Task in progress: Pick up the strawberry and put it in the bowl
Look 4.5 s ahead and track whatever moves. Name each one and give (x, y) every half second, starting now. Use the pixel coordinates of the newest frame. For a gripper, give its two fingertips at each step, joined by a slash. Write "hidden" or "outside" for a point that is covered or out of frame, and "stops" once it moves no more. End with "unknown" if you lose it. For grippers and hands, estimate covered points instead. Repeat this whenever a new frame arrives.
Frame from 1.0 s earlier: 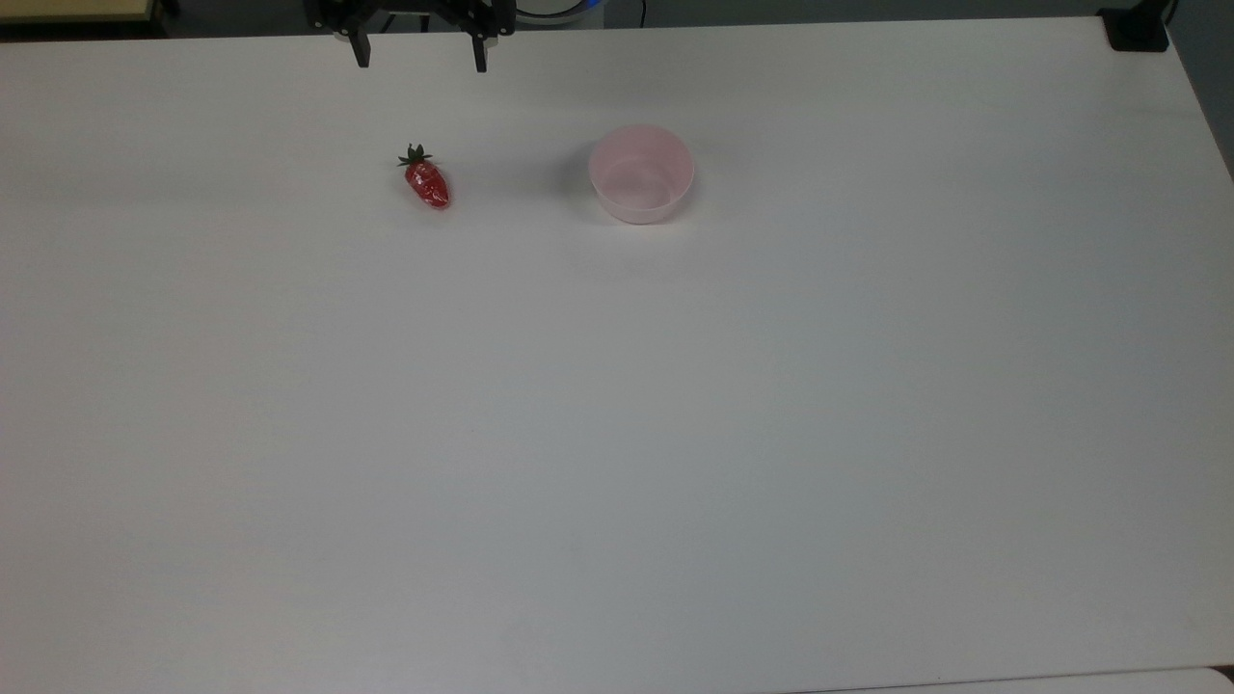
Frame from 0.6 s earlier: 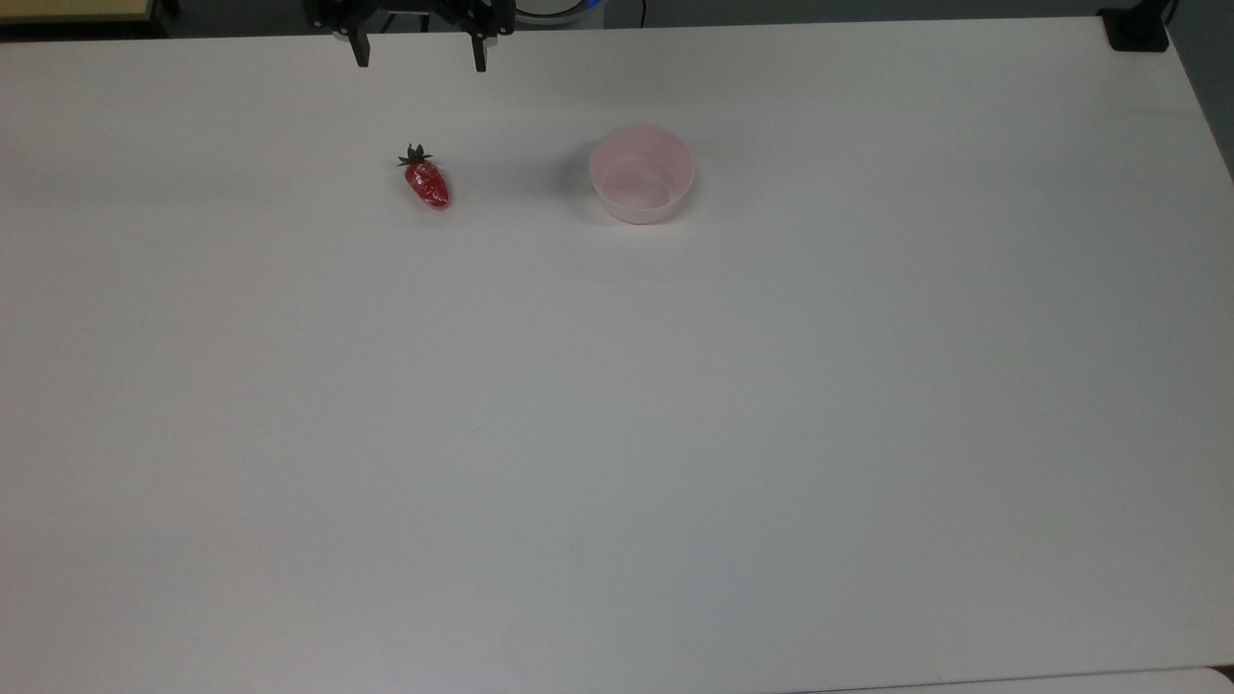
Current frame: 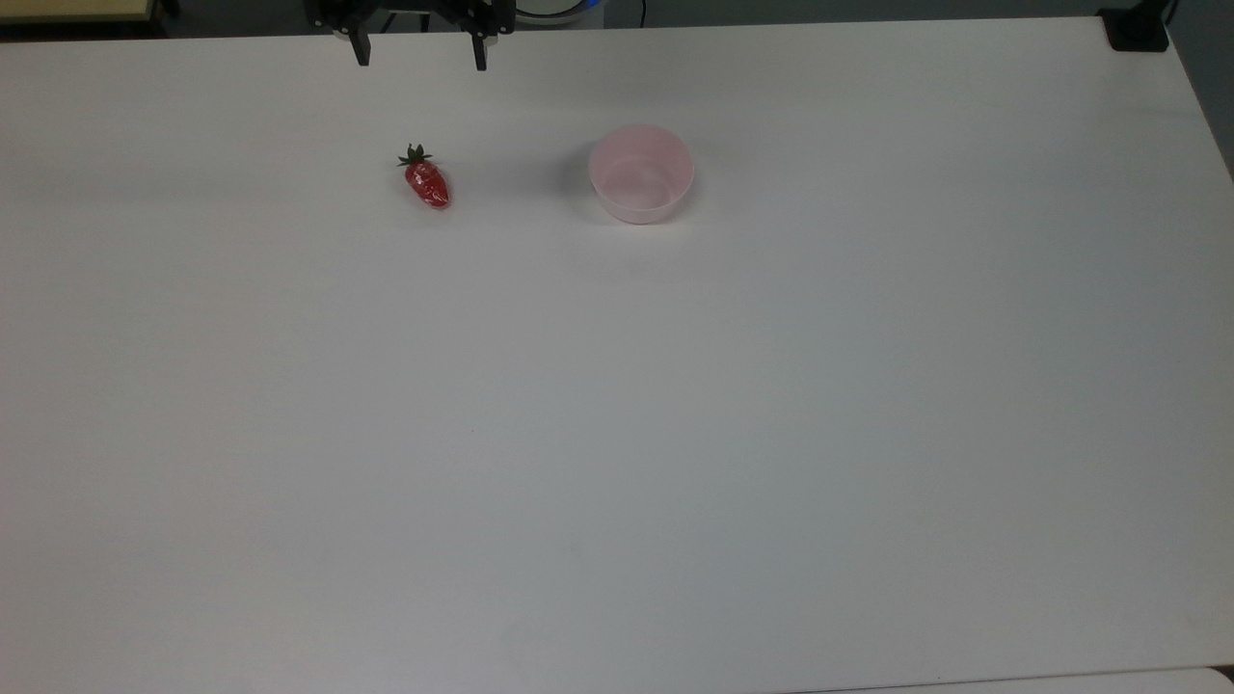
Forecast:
red strawberry: (426, 179) (426, 179) (426, 179) (426, 179) (426, 179) (429, 177) (452, 158) (543, 136) (633, 154) (644, 181)
black robot gripper: (364, 66)/(482, 69) (384, 77)/(499, 79) (401, 138)/(501, 136) (392, 177)/(465, 164) (405, 198)/(461, 185) (416, 195)/(453, 187) (438, 180)/(476, 170) (526, 160)/(566, 150) (597, 163)/(654, 150) (580, 172)/(665, 152)

